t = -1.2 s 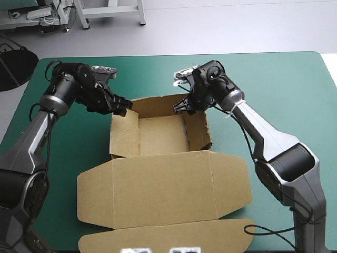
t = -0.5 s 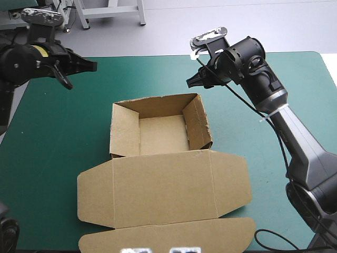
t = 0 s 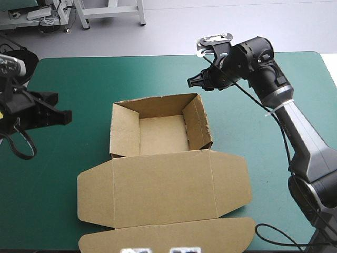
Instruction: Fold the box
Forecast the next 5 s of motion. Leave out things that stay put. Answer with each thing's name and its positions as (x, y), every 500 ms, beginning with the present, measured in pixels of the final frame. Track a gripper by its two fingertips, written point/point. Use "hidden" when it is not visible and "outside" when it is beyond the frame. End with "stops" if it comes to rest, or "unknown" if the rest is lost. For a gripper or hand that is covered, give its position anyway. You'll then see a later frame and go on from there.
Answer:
brown cardboard box: (164, 178) (164, 178) (164, 178) (177, 172) (210, 157) (256, 141) (287, 143) (292, 146) stops
left gripper: (55, 113)/(56, 98) (68, 157)/(65, 141) (74, 188)/(71, 172) (75, 206)/(72, 191) (75, 214)/(72, 199) (75, 218)/(72, 204) (75, 218)/(72, 204) (75, 218)/(72, 204) (75, 218)/(72, 204) (75, 222)/(72, 206) (75, 226)/(72, 208)
right gripper: (206, 90)/(220, 90) (202, 115)/(216, 112) (199, 130)/(211, 128) (211, 129)/(217, 127) (245, 113)/(250, 112) (302, 105)/(307, 104) (334, 116)/(335, 117) outside (324, 92)/(336, 98) (309, 132)/(317, 130) (289, 185)/(291, 172)

